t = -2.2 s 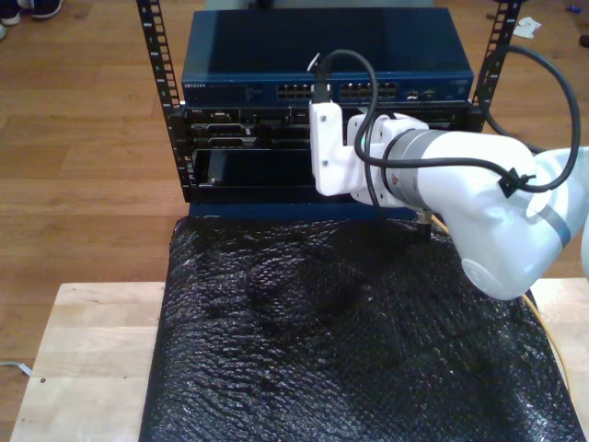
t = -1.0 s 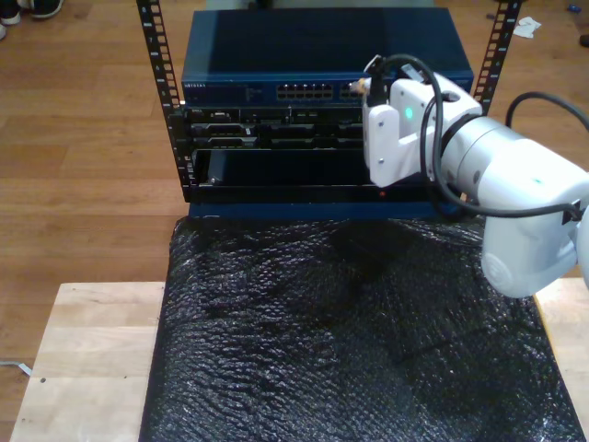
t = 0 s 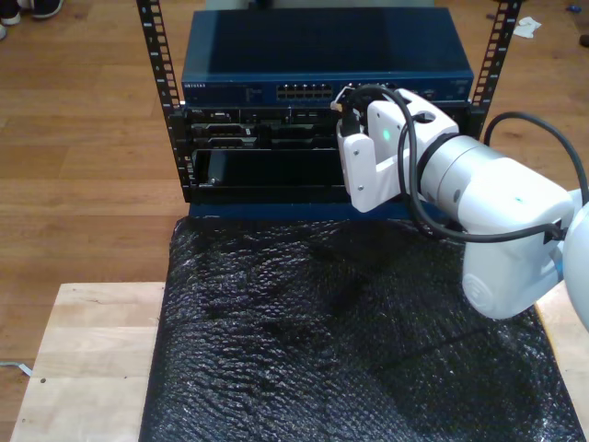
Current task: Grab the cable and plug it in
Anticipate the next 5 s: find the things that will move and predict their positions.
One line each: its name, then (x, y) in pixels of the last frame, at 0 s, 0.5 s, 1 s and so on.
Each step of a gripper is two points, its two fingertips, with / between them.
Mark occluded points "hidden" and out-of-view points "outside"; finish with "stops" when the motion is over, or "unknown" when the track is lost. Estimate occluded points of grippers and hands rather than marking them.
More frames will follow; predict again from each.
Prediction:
yellow ethernet cable: (477, 237) (482, 229) (485, 226) (485, 227) (485, 231) stops
robot's right gripper: (359, 111)/(358, 104) (363, 99)/(362, 92) (392, 83)/(392, 77) (391, 90)/(393, 84) (394, 102)/(395, 97) (395, 101)/(396, 96) (401, 109)/(402, 104) (398, 105)/(399, 100) (398, 107)/(399, 103) (399, 103)/(400, 99) (403, 103)/(404, 99)

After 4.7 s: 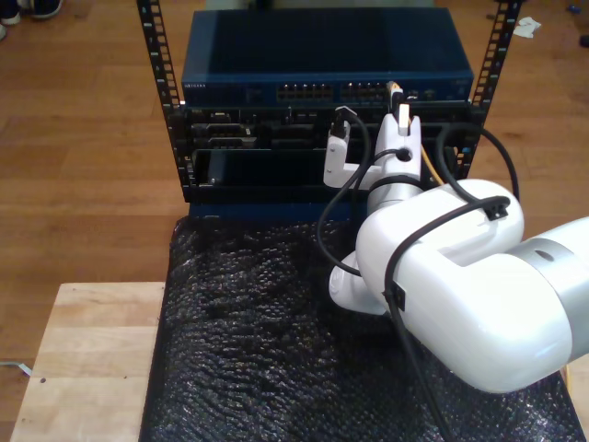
robot's right gripper: (399, 102)/(400, 98) (403, 105)/(404, 100) (402, 104)/(403, 99) (401, 103)/(401, 98) (399, 104)/(400, 99) (398, 100)/(399, 95) (395, 99)/(396, 94) (399, 99)/(402, 87) (419, 129)/(422, 111) (463, 160)/(472, 124) (548, 169)/(556, 121)

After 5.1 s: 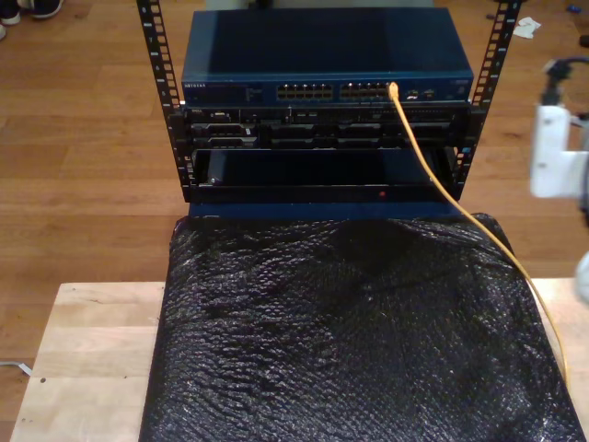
robot's right gripper: (583, 179)/outside outside outside outside outside outside outside outside stops

